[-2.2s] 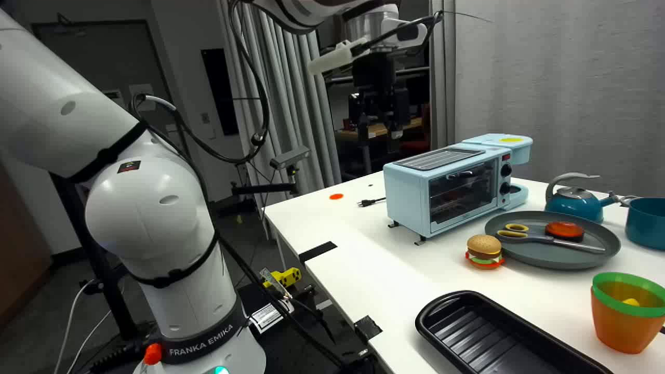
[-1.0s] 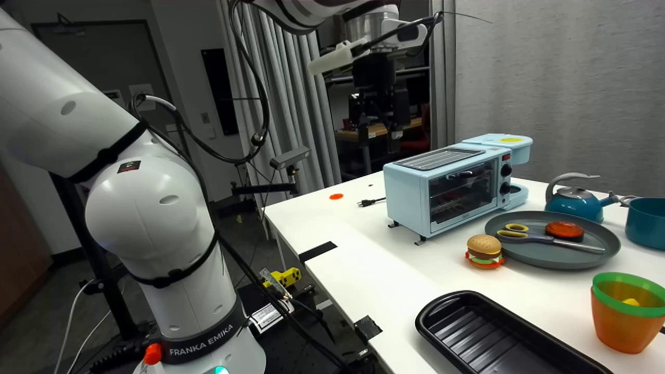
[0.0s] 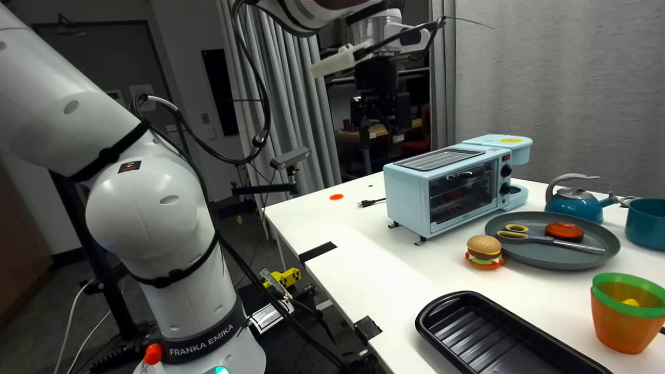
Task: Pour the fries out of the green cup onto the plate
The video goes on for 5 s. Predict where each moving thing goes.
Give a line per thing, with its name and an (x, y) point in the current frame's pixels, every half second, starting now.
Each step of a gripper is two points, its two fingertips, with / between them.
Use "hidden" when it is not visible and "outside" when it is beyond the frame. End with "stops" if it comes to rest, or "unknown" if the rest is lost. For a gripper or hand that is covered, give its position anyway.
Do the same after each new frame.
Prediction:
gripper: (395, 154)/(368, 149) (423, 171)/(394, 161) (475, 191)/(440, 177) (529, 206)/(484, 190) (549, 206)/(500, 191) (552, 210)/(503, 194) (593, 229)/(531, 210) (650, 263)/(569, 238) outside/(584, 266) outside/(590, 270) (661, 300)/(576, 272)

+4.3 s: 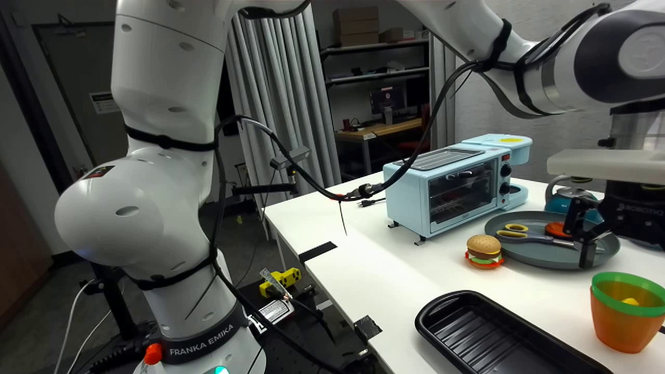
green cup nested in orange cup: (629, 312) (629, 312) (629, 312) (629, 312) (629, 312) (629, 312) (629, 312) (631, 310) (633, 297) (624, 256) (599, 220)
yellow toy fries: (630, 306) (630, 306) (630, 306) (630, 306) (630, 306) (630, 306) (630, 306) (632, 305) (634, 292) (625, 252) (600, 216)
gripper: outside/(589, 271) (664, 301)/(579, 271) (664, 304)/(576, 277) (663, 320)/(574, 291) (664, 332)/(574, 302) outside/(586, 300) outside/(584, 298) outside/(597, 299) outside/(599, 290) (661, 259)/(594, 249) (631, 215)/(574, 212)

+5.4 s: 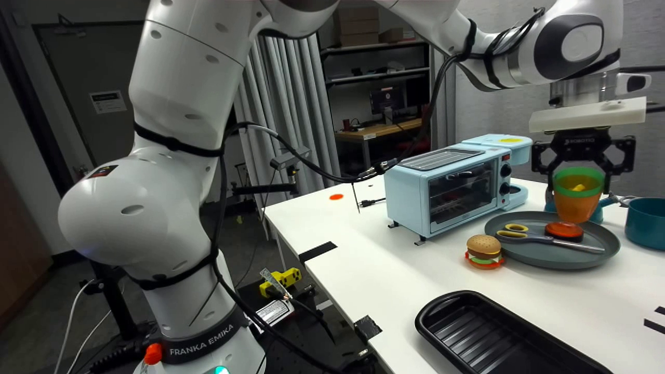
green cup nested in orange cup: (578, 195) (579, 183) (578, 185) (578, 174) (578, 164) (578, 154) (577, 158) (572, 163) (571, 162) (579, 148) (583, 140)
yellow toy fries: (578, 191) (579, 181) (578, 185) (579, 175) (580, 166) (581, 157) (579, 161) (575, 168) (573, 168) (577, 159) (579, 154)
gripper: (605, 193)/(555, 191) (606, 181)/(558, 181) (602, 184)/(557, 186) (596, 180)/(554, 183) (592, 170)/(551, 175) (594, 152)/(553, 160) (595, 148)/(554, 158) (592, 158)/(553, 168) (595, 155)/(555, 165) (601, 145)/(561, 156) (601, 134)/(562, 146)

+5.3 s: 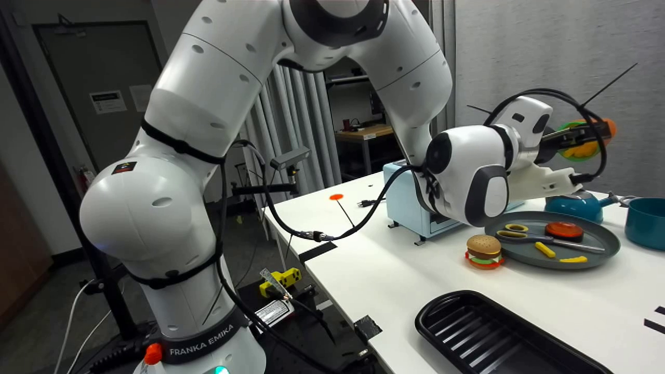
green cup nested in orange cup: (584, 139) (586, 139) (586, 138) (593, 136) (612, 132) (654, 130) (658, 184) (628, 250) (599, 273) (592, 282) (595, 281)
yellow toy fries: (580, 153) (580, 154) (563, 203) (546, 250) stops
gripper: (602, 133)/(562, 146) (604, 133)/(564, 146) (605, 131)/(565, 144) (606, 129)/(566, 142) (630, 126)/(586, 139) outside/(626, 133) outside/(650, 191) (657, 256)/(598, 244) (620, 279)/(569, 261) (617, 289)/(564, 266) (628, 278)/(569, 256)

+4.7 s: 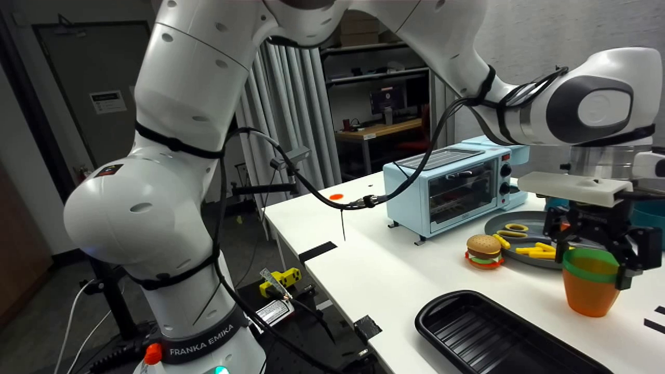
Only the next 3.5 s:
gripper: (620, 288)/(563, 264) (634, 267)/(574, 247) (654, 205)/(590, 194) (610, 163)/(557, 158) (598, 157)/(546, 153) stops

